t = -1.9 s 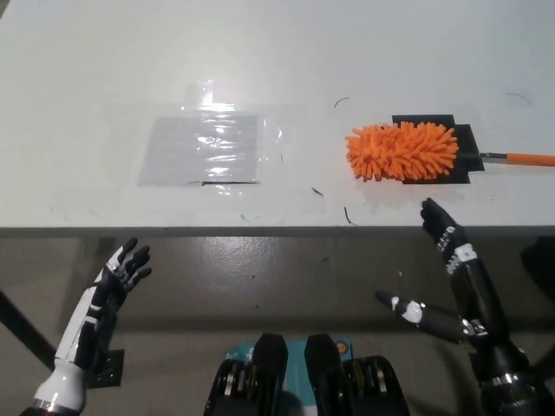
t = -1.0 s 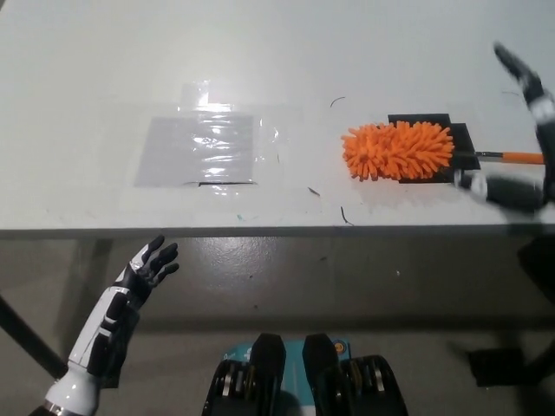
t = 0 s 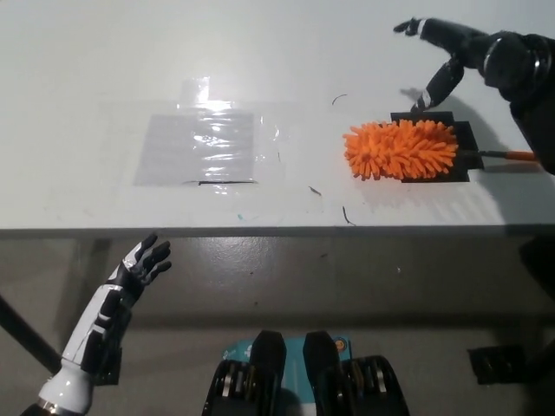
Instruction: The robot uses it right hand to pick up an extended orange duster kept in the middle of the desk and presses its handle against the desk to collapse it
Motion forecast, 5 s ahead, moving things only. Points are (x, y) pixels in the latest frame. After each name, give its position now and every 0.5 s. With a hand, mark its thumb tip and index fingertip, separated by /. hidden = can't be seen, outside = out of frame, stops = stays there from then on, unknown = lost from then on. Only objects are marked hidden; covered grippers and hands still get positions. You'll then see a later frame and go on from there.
orange duster: (430, 153) (430, 153) (430, 153) (430, 153) (430, 153) (433, 144) (443, 106) (467, 9) (477, 4) (456, 13) (449, 26)
right robot hand: (413, 110)/(395, 29) (407, 138)/(383, 66) (401, 155)/(376, 87) (401, 172)/(378, 105) (402, 181)/(386, 117) (407, 151)/(411, 104) (422, 108)/(437, 66) (435, 4)/(453, 0) outside (445, 0)/(475, 0) (437, 0)/(474, 0)

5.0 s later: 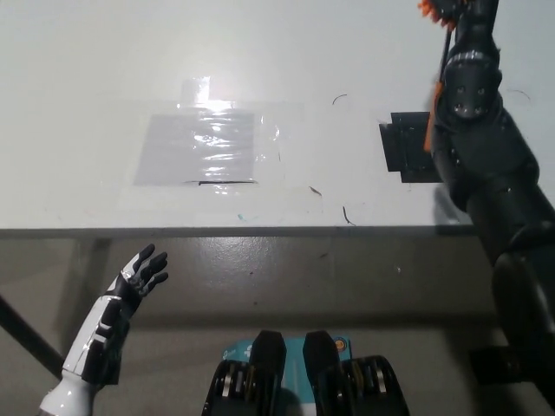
orange duster: (449, 26) (450, 55) (436, 64) (397, 75) (363, 95) (376, 123) (431, 109) (441, 36) (414, 110) (414, 115) (414, 117)
left robot hand: (115, 301)/(154, 245) (115, 301)/(154, 245) (113, 299)/(151, 243) (113, 298)/(150, 242) (113, 297)/(149, 242) (111, 298)/(148, 242) (108, 303)/(144, 246) (106, 311)/(143, 254) stops
right robot hand: (437, 0)/(474, 0) (437, 8)/(488, 0) (420, 30)/(469, 22) (372, 72)/(413, 43) (341, 108)/(372, 71) (361, 138)/(386, 100) (417, 126)/(443, 90) (430, 49)/(444, 7) (404, 101)/(387, 33) (385, 100)/(369, 20) (372, 117)/(361, 24)

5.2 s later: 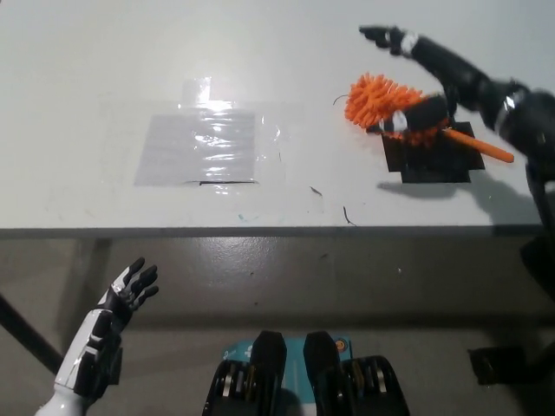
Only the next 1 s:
left robot hand: (107, 313)/(143, 258) (113, 304)/(149, 251) (117, 287)/(154, 233)
right robot hand: (368, 129)/(360, 29) (378, 245)/(406, 150) (377, 297)/(427, 190)

